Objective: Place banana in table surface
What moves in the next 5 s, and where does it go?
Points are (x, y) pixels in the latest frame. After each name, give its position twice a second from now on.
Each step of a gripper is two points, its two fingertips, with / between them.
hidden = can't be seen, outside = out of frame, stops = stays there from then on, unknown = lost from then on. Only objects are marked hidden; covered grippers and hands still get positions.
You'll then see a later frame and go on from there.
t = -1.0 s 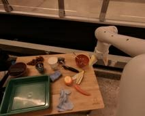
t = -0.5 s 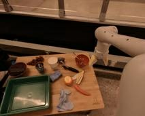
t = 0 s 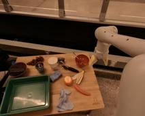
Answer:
robot's right gripper: (92, 66)/(106, 65) (92, 66)/(106, 65) (92, 66)/(106, 65) (85, 65)/(99, 65) (79, 67)/(93, 65) (77, 70)/(90, 68) (77, 70)/(90, 68) (79, 74)/(92, 73) (79, 76)/(92, 75) (78, 78)/(89, 78) (80, 79)/(83, 79)

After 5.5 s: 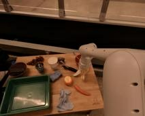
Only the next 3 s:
peeled banana: (81, 74) (83, 68) (85, 64) (85, 68) (84, 74) (83, 77) (81, 79)
robot's right gripper: (83, 74)/(84, 74) (86, 66)/(87, 66) (88, 64)/(89, 64) (88, 67)/(89, 67) (87, 75)/(88, 75) (81, 80)/(88, 80) (78, 79)/(89, 80)

